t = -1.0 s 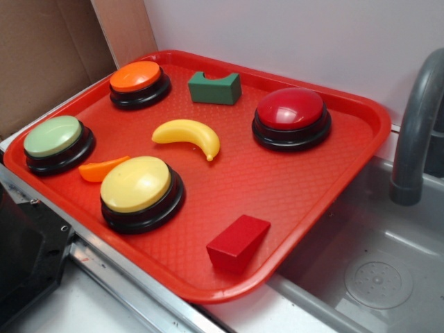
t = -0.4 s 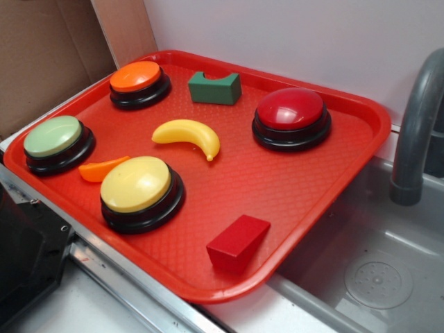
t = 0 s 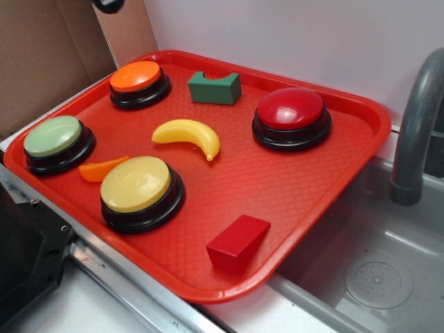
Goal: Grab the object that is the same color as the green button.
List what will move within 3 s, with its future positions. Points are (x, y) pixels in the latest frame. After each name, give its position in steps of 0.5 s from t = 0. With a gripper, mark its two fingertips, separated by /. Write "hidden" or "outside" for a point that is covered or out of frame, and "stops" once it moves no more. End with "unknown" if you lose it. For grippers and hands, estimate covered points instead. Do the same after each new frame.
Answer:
green arch block: (215, 89) (215, 89) (215, 89) (219, 84) (222, 83) (210, 80) (156, 48)
robot's right gripper: outside/(122, 10) (177, 15)/(177, 43) (202, 40)/(199, 72) (211, 75)/(206, 106) (222, 78)/(220, 109) (216, 89)/(223, 113) (156, 44)/(182, 66)

